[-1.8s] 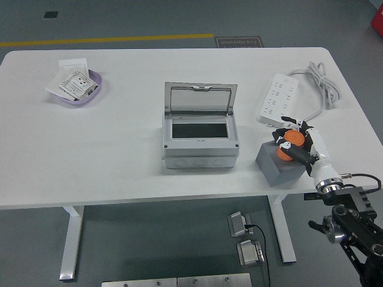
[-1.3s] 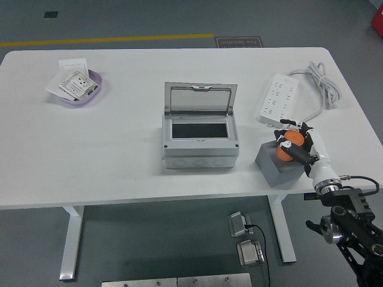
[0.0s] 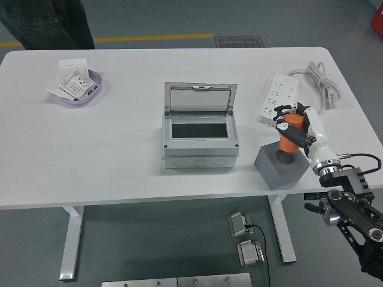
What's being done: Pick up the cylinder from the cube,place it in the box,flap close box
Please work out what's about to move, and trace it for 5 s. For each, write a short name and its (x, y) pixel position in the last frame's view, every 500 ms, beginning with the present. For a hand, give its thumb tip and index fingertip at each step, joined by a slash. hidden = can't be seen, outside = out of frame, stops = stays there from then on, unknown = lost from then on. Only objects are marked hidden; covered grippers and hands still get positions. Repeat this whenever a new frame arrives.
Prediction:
orange cylinder: (291, 133) (262, 118) (231, 120) (205, 122) (202, 121) (206, 118) (205, 127) hidden hidden hidden hidden
black and white robot hand: (276, 122)/(275, 109) (242, 112)/(237, 102) (209, 118)/(207, 110) (183, 126)/(180, 118) (181, 125)/(177, 119) (185, 122)/(181, 117) (172, 132)/(177, 111) (171, 133)/(178, 109) (171, 110)/(178, 87) (170, 81)/(178, 61) (189, 82)/(197, 65)
human hand on the left: outside outside outside outside outside outside outside outside outside (193, 21)/(186, 32) (190, 82)/(189, 98)
human hand on the right: outside outside outside outside outside outside outside outside outside (216, 67)/(221, 83) (194, 84)/(204, 106)

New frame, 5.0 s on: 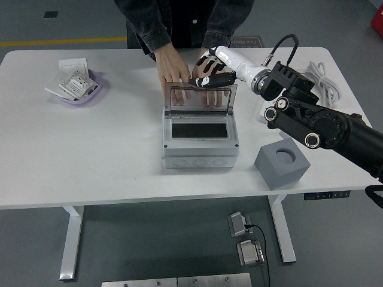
transparent box lid: (200, 99) (200, 104) (200, 114) (200, 123) stops
black and white robot hand: (189, 82)/(197, 65) (188, 106)/(194, 87) (184, 124)/(189, 103) (182, 132)/(186, 112) (196, 127)/(201, 107) (230, 101)/(237, 83) (278, 88)/(279, 71) (318, 90)/(311, 74) (315, 89)/(306, 76) (314, 88)/(304, 75) (319, 86)/(309, 72)
human hand on the left: (190, 82)/(189, 98) (188, 84)/(187, 101) (188, 84)/(187, 103) (189, 85)/(188, 105) (184, 74)/(184, 93) (86, 28)/(82, 39) outside outside outside outside outside
human hand on the right: (194, 84)/(204, 106) (194, 83)/(203, 102) (196, 82)/(204, 99) (198, 81)/(204, 99) (197, 82)/(204, 105) (126, 56)/(132, 69) outside outside outside outside outside

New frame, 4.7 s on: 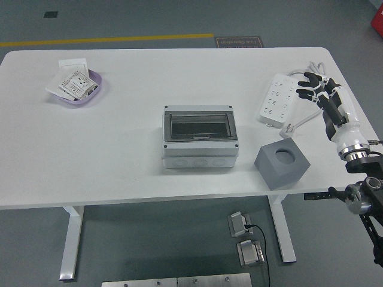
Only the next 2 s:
black and white robot hand: (315, 88)/(305, 74) (322, 85)/(312, 71) (326, 84)/(318, 70) (330, 84)/(322, 70) (332, 84)/(324, 70)

